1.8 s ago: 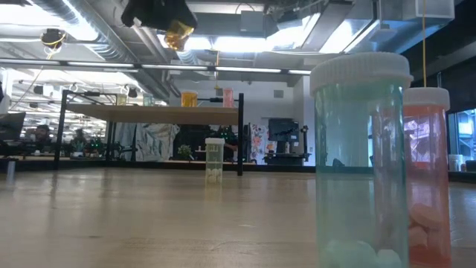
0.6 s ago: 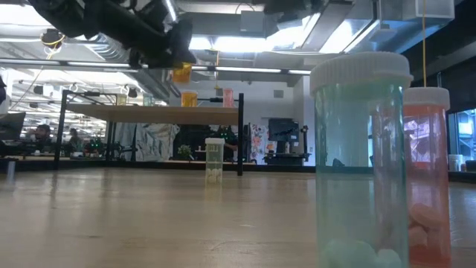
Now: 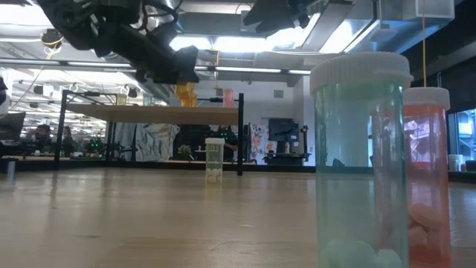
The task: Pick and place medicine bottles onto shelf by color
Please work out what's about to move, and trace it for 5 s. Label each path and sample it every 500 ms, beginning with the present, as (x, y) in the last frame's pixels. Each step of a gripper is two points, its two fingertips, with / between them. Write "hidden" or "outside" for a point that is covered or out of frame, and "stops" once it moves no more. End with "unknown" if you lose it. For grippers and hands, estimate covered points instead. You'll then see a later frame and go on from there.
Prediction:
robot's left gripper: (188, 78)/(197, 77) (191, 87)/(201, 87) (186, 90)/(196, 90) (186, 91)/(196, 91) (186, 91)/(196, 91) (184, 91)/(195, 91) (184, 92)/(195, 91) (183, 90)/(198, 90) (191, 74)/(205, 76) (192, 33)/(206, 37) outside

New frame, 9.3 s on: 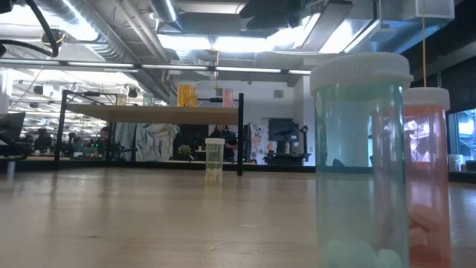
teal pill bottle: hidden hidden hidden hidden hidden hidden hidden (64, 13) (126, 37) (146, 72) (145, 84)
robot's left gripper: outside outside outside outside outside outside outside (56, 9)/outside (125, 32)/(128, 26) (145, 65)/(148, 62) (143, 83)/(146, 81)

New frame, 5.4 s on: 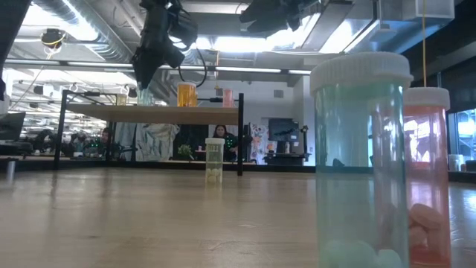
robot's left gripper: (142, 88)/(144, 87) (143, 88)/(145, 87) (142, 89)/(144, 87) (142, 89)/(145, 88) (142, 89)/(144, 88) (141, 90)/(145, 88) (141, 90)/(144, 88) (148, 81)/(151, 80) (166, 58)/(168, 55) (174, 22)/(171, 14) (176, 33)/(173, 24)

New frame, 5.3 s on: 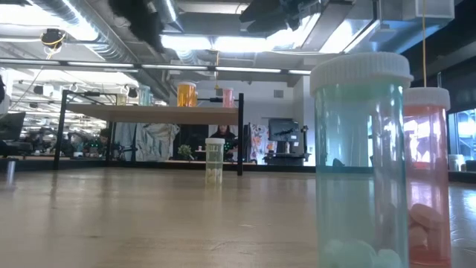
robot's left gripper: (164, 51)/(159, 42) (181, 81)/(177, 72) (199, 108)/(195, 101) (205, 135)/(204, 133) (204, 139)/(204, 135) (205, 140)/(207, 135) (202, 143)/(204, 138) (205, 140)/(206, 135) stops

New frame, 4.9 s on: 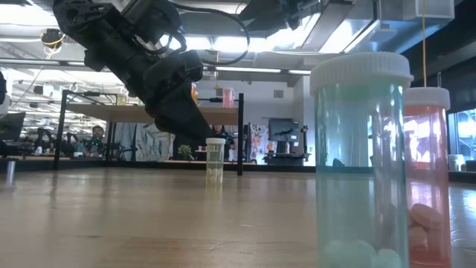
pale yellow pill bottle: (215, 161) (215, 161) (215, 161) (215, 161) (215, 161) (215, 161) (215, 161) (215, 161) (215, 161) (215, 161) (219, 148)
robot's left gripper: (205, 141)/(208, 133) (204, 142)/(205, 131) (202, 145)/(200, 133) (211, 139)/(207, 131) (213, 143)/(209, 136) (215, 141)/(209, 135) (219, 149)/(213, 144) (217, 152)/(212, 145) (217, 152)/(212, 146) (216, 151)/(213, 147) (219, 141)/(218, 137)

